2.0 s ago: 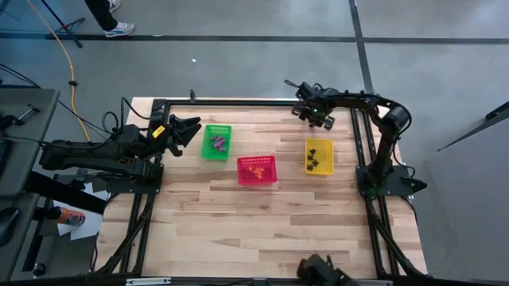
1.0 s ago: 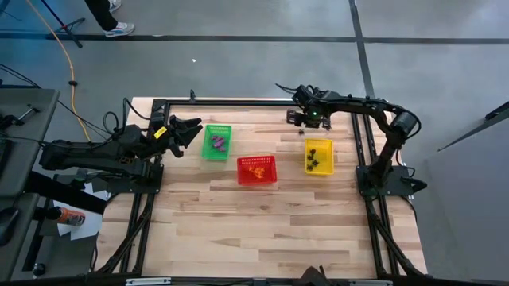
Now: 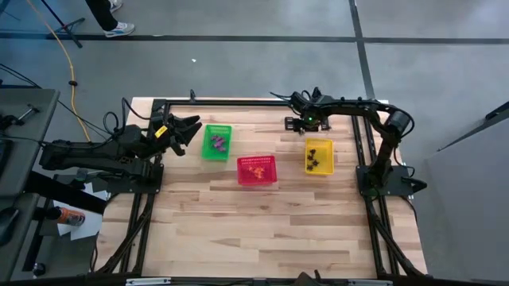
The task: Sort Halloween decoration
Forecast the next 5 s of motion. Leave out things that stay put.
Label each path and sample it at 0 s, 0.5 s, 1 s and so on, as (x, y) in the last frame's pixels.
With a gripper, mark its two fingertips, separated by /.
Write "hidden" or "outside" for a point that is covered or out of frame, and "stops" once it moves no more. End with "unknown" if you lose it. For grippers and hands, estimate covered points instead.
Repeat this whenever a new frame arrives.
small black spider decoration: (301, 132) hidden hidden hidden (278, 129) stops
robot's right gripper: (298, 130)/(305, 130) (297, 132)/(304, 132) (296, 134)/(304, 134) (298, 136)/(302, 135) (299, 136)/(302, 135) (297, 134)/(300, 134) (269, 111)/(274, 109) (272, 127)/(283, 122) (272, 131)/(284, 128) (273, 129)/(282, 127) (278, 129)/(282, 128)

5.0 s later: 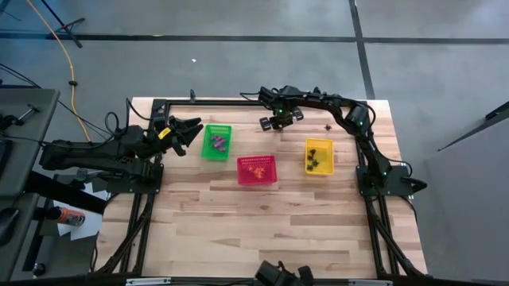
small black spider decoration: (280, 129) (278, 122) (276, 113) hidden hidden hidden hidden hidden hidden hidden hidden
robot's right gripper: (278, 129)/(282, 128) (276, 123)/(280, 122) (273, 112)/(276, 111) (287, 112)/(290, 109) (293, 123)/(296, 120) (293, 133)/(296, 129) (301, 131)/(304, 127) (317, 147)/(320, 144) (320, 156)/(322, 152) (319, 160)/(320, 156) (317, 161)/(321, 151)

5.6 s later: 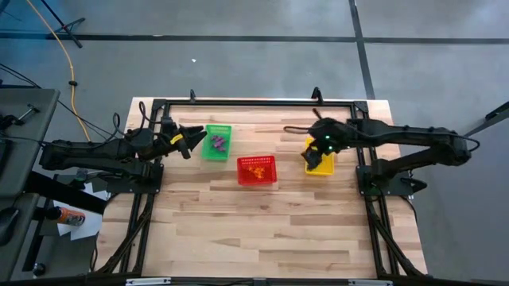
small black spider decoration: hidden hidden hidden (328, 127) (328, 127) (328, 127) (328, 127) (327, 126) (325, 123) hidden (313, 98)
robot's right gripper: (303, 156)/(311, 147) (292, 126)/(301, 119) (301, 101)/(312, 101) (316, 115)/(328, 118) (322, 118)/(333, 122) (323, 128)/(332, 134) (323, 128)/(330, 132) (324, 129)/(328, 131) (324, 123)/(329, 125) (326, 109)/(331, 112) (319, 90)/(324, 90)

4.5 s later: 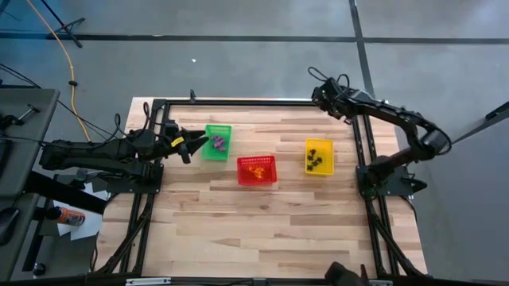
small black spider decoration: hidden (313, 98) (320, 99) (308, 112) (286, 127) hidden hidden hidden hidden hidden (316, 164)
robot's left gripper: (205, 132)/(208, 138) (205, 132)/(208, 138) (205, 132)/(208, 137) (206, 127)/(208, 134) (217, 135)/(217, 147) (217, 135)/(217, 146) (217, 135)/(217, 145) (218, 136)/(218, 146) (218, 136)/(218, 146) (218, 136)/(218, 145) (202, 148)/(202, 149)
robot's right gripper: (326, 109)/(331, 112) (319, 90)/(324, 90) (324, 97)/(326, 94) (315, 108)/(316, 104) (284, 133)/(282, 127) (283, 132)/(282, 127) (324, 160)/(326, 155) (320, 162)/(322, 157) (319, 160)/(322, 149) (277, 152)/(277, 152) (268, 137)/(268, 137)

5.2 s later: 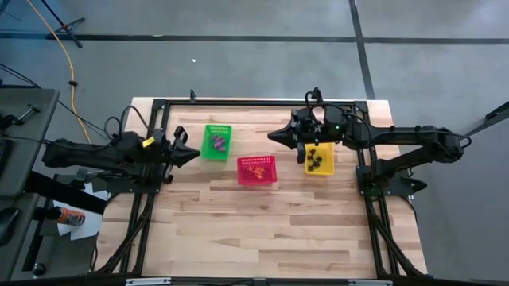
robot's left gripper: (200, 153)/(200, 153) (194, 157)/(194, 157) (199, 156)/(199, 156) (202, 159)/(202, 159) (203, 160)/(203, 160) (202, 163)/(202, 163) (201, 169)/(201, 169) (200, 173)/(200, 173) stops
robot's right gripper: (268, 136)/(268, 136) (271, 139)/(271, 139) (290, 152)/(290, 152) (308, 162)/(308, 162) (312, 169)/(312, 169) (310, 173)/(310, 173) (323, 172)/(323, 172) stops

